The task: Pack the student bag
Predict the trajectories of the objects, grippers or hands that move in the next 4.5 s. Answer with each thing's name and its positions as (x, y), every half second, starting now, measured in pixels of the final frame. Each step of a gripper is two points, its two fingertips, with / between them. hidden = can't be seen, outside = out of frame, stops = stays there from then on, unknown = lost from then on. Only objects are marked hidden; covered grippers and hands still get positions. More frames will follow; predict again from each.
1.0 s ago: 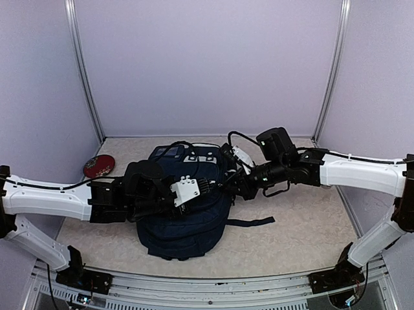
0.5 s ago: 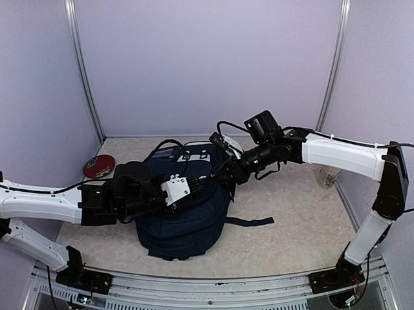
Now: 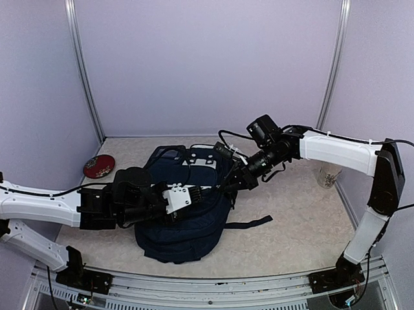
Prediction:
robot's left gripper: (195, 198)/(195, 199) (195, 199)/(195, 200) (195, 205)/(195, 206) (191, 204)/(192, 205) (191, 204)/(192, 206) (191, 205)/(191, 206) (190, 204)/(190, 205) (192, 190)/(200, 222) (108, 136)/(133, 136) (76, 173)/(97, 159)
robot's right gripper: (223, 188)/(223, 188) (220, 185)/(220, 185) (245, 180)/(247, 175) (223, 194)/(224, 187) (220, 200)/(219, 193) (212, 199)/(212, 198) (215, 192)/(215, 192) (226, 182)/(230, 178) (265, 152)/(281, 147) (302, 161)/(324, 165)

